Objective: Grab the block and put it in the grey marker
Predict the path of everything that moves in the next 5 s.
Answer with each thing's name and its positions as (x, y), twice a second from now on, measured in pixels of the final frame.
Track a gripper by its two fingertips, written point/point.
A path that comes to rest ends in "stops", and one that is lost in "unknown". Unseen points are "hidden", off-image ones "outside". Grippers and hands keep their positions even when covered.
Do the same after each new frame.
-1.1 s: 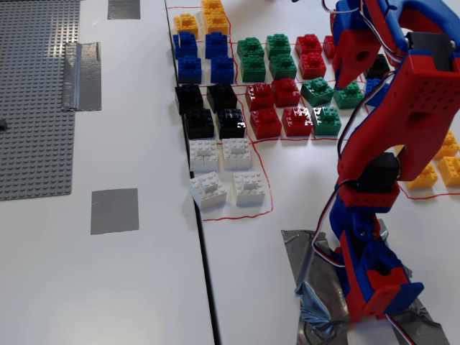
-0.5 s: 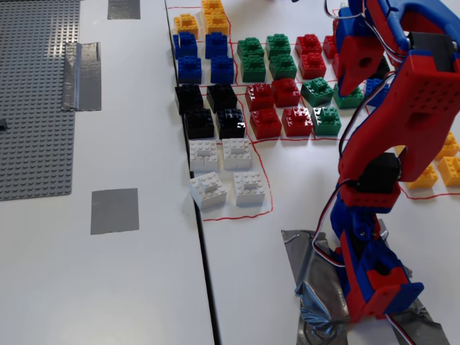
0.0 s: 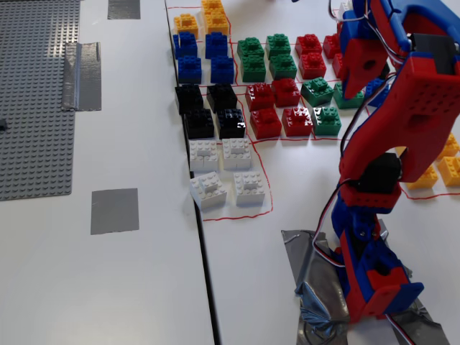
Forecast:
blue block: hidden hidden hidden hidden hidden hidden (428, 118) (428, 118) (422, 110) (387, 71) (285, 64)
red and blue gripper: (342, 91)/(346, 99) outside outside outside outside outside outside outside outside (375, 58)/(392, 69) (277, 58)/(296, 74)

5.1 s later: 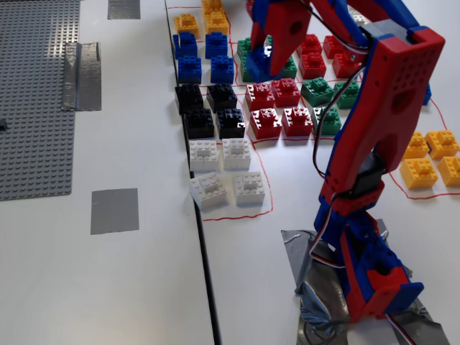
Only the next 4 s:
blue block: (261, 65) (168, 113) (121, 166) (119, 190) (121, 201) (121, 207) stops
red and blue gripper: (252, 58)/(272, 75) (152, 109)/(185, 123) (101, 166)/(140, 173) (99, 191)/(138, 194) (89, 182)/(130, 186) (120, 149)/(147, 155) (220, 97)/(226, 102) (302, 70)/(306, 77) (328, 70)/(331, 77)

